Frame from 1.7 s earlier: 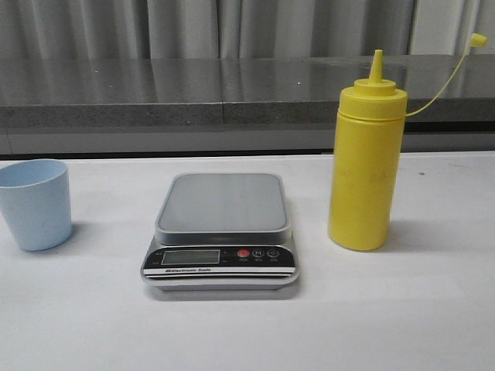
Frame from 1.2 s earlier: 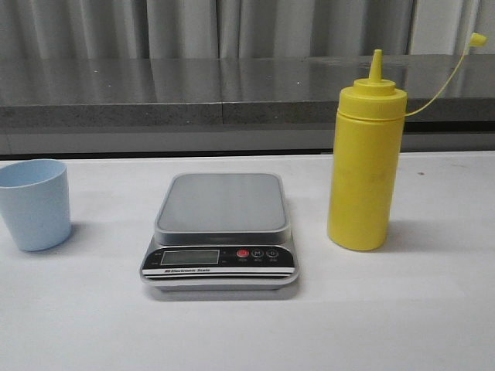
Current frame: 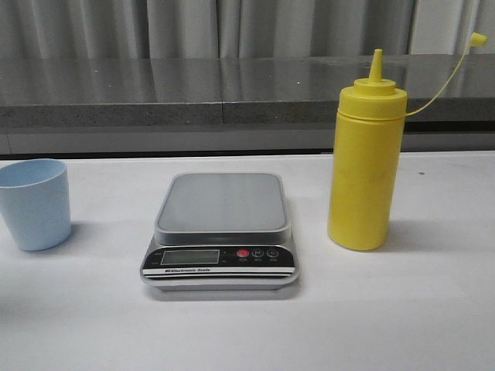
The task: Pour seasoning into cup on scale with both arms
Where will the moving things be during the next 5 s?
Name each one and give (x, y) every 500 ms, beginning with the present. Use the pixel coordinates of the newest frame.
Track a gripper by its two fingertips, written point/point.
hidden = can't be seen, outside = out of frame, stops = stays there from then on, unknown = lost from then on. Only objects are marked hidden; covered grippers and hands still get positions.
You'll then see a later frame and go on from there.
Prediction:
light blue cup: (35, 204) (35, 204) (35, 204) (36, 202) (71, 124) (144, 112) (220, 150) (218, 164) (222, 168) stops
robot's left gripper: outside outside outside outside outside (103, 23)/(105, 23) (192, 99)/(194, 99) (194, 123)/(196, 122) (189, 127)/(200, 126) (172, 102)/(215, 96) outside

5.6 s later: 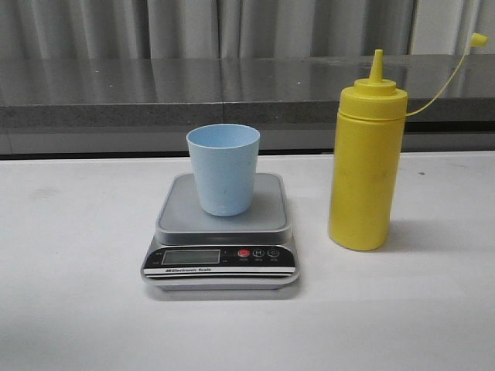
robot's right gripper: outside outside outside outside outside outside outside outside outside (465, 148)/outside (403, 168)/(465, 147)

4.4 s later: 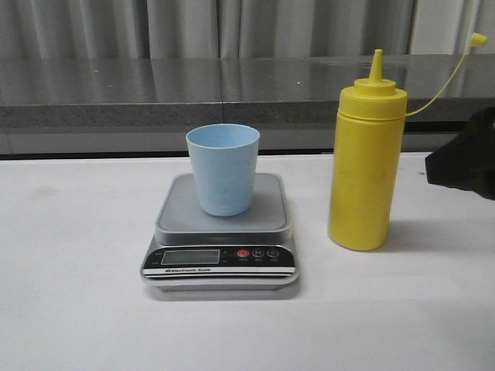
yellow squeeze bottle: (367, 161) (367, 161) (367, 161) (367, 161) (367, 161) (367, 161) (366, 161) (364, 161) (358, 138) (330, 121) (336, 109)
robot's right gripper: (477, 148)/outside (407, 156)/(470, 136) (392, 164)/(454, 145) (376, 169)/(436, 153) (364, 150)/(423, 135) (350, 180)/(405, 165) (338, 174)/(391, 161) (342, 174)/(386, 163) (344, 151)/(386, 126) (327, 143)/(351, 105) (359, 112)/(365, 68)

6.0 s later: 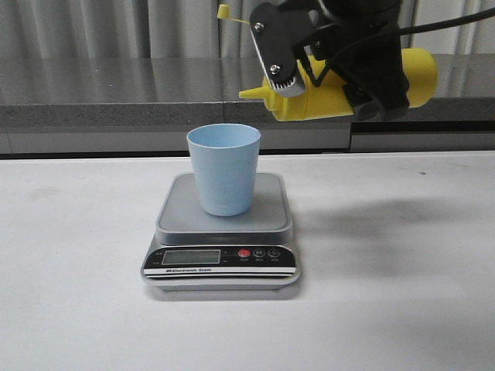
yellow squeeze bottle: (346, 87) (341, 81) (335, 75) (342, 68) (352, 61) (357, 96) (363, 122) (353, 145) (350, 153) (350, 156) (357, 158)
robot's right gripper: (365, 96)/(346, 54) (354, 84)/(330, 42) (349, 81)/(326, 39) (352, 97)/(364, 52) (338, 71)/(378, 47) (338, 108)/(377, 99) (356, 139)/(390, 126) (336, 167)/(366, 149) (333, 176)/(364, 161) (333, 176)/(363, 161) (330, 179)/(368, 160)

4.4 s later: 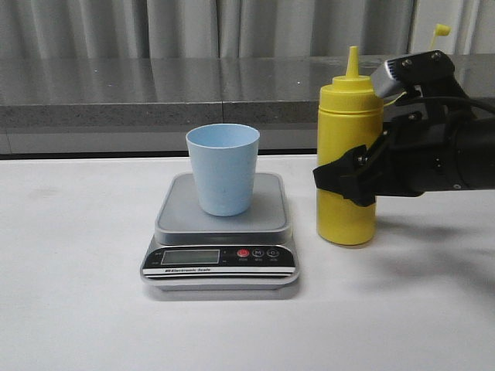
yellow squeeze bottle: (349, 156) (356, 158) stops
robot's right gripper: (333, 176)/(363, 161) (330, 179)/(368, 160) (332, 178)/(371, 159) (345, 195)/(386, 177) (371, 194)/(416, 175) (439, 156)/outside outside outside stops

